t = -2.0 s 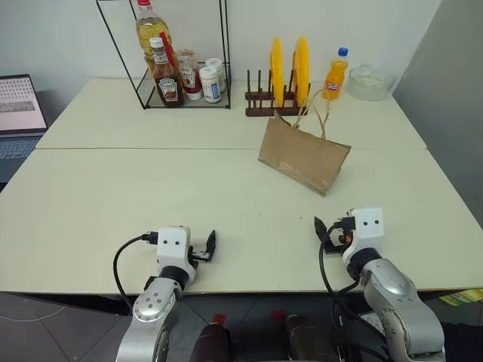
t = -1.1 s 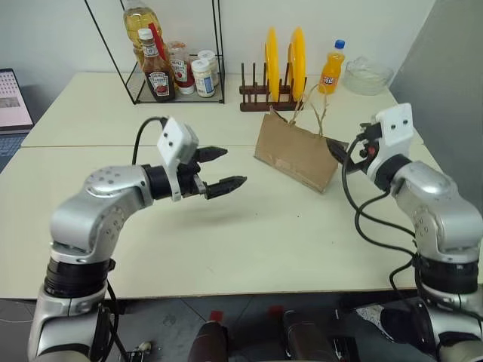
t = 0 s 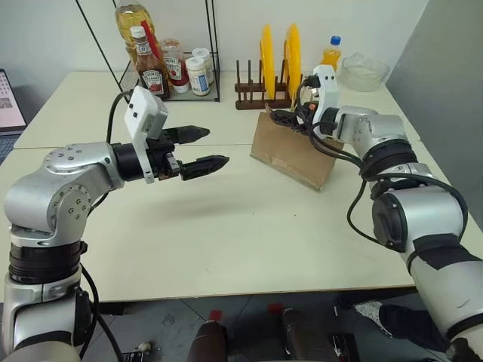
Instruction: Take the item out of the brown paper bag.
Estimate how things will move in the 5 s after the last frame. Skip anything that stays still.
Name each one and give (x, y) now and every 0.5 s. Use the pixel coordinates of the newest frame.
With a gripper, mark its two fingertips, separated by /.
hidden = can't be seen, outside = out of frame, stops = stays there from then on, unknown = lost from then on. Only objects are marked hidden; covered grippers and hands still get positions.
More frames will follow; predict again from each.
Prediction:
brown paper bag: (295, 149) (294, 148) (269, 143) (249, 150) (239, 159) (229, 168) (229, 168) (234, 166) (235, 170) (235, 182) (234, 207)
left gripper: (210, 131)/(229, 158) (212, 129)/(232, 157) (198, 137)/(220, 164) (183, 142)/(208, 169) (173, 147)/(201, 173) (163, 151)/(193, 177) (154, 143)/(185, 168) (146, 107)/(177, 132) (174, 112)/(194, 136) (209, 148)/(213, 176) (214, 189)/(200, 229)
right gripper: (269, 115)/(294, 102) (281, 105)/(284, 103) (253, 106)/(254, 103) (228, 115)/(230, 112) (214, 126)/(216, 123) (201, 138)/(202, 135) (220, 138)/(229, 116) (251, 151)/(263, 125) (275, 172)/(296, 148) (294, 188)/(322, 167) (299, 193)/(323, 170)

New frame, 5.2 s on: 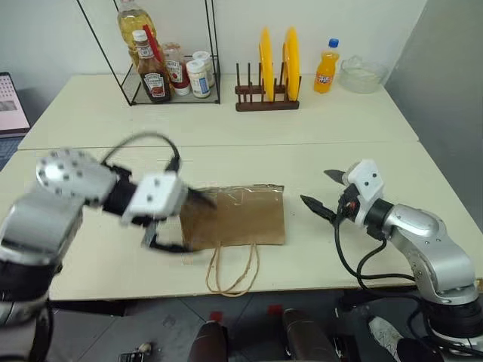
brown paper bag: (233, 217) (236, 217) (238, 216) (238, 210) (236, 203) (235, 202) (238, 195) (253, 180) (249, 182) (247, 185) (256, 181)
left gripper: (216, 206)/(195, 250) (224, 238)/(214, 278) (237, 227)/(234, 251) (237, 209)/(235, 212) (233, 196)/(232, 199) (235, 197)/(233, 200) (232, 180)/(231, 183) (235, 150)/(234, 153) (237, 157)/(236, 160) (244, 158)/(243, 161) (256, 141)/(255, 145)
right gripper: (300, 195)/(323, 171) (297, 216)/(315, 188) (297, 235)/(310, 203) (290, 246)/(298, 237) (264, 240)/(270, 268) (245, 237)/(249, 253) (248, 241)/(249, 244) (250, 242)/(251, 244) (254, 241)/(255, 243) stops

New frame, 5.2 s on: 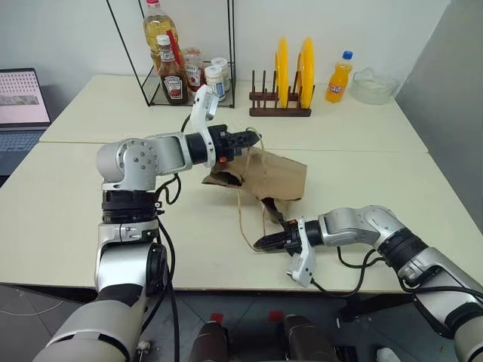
brown paper bag: (260, 179) (257, 181) (261, 180) (263, 189) (262, 192) (262, 190) (261, 191) (262, 195) (263, 199) (264, 194) (261, 188)
cola bottle with red cap: hidden (261, 189) (265, 189) (265, 194) (263, 195) (264, 195) (262, 194) (262, 195) (264, 198) (267, 192) (303, 176)
left gripper: (260, 135)/(260, 138) (262, 117)/(261, 121) (264, 98)/(263, 102) (267, 111)/(266, 114) (267, 115)/(266, 118) (267, 114)/(265, 118) (268, 114)/(267, 118) (269, 113)/(268, 117) (269, 113)/(269, 116) (265, 115)/(264, 119) (262, 115)/(261, 119)
right gripper: (254, 244)/(254, 247) (257, 245)/(258, 247) (262, 243)/(263, 246) (283, 234)/(285, 263) (292, 219)/(298, 209) (246, 195)/(248, 186) (247, 194)/(248, 184) (254, 210)/(263, 182) (265, 216)/(272, 184) (271, 209)/(276, 180) (308, 192)/(317, 165)

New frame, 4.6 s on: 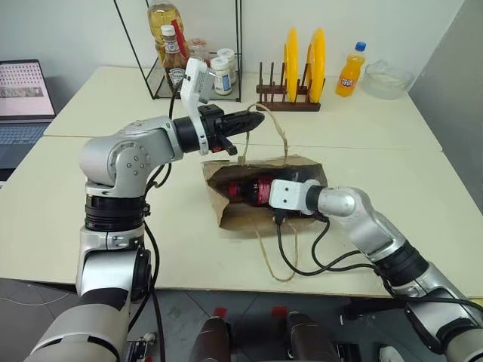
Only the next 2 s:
brown paper bag: (264, 193) (260, 187) (257, 183) (251, 181) (251, 180)
cola bottle with red cap: (267, 191) (315, 173) (374, 160) (375, 175) (367, 186)
right gripper: (272, 207)/(276, 179) (319, 189)/(328, 162) (375, 177)/(388, 152) (375, 186)/(389, 161) (365, 189)/(380, 163)

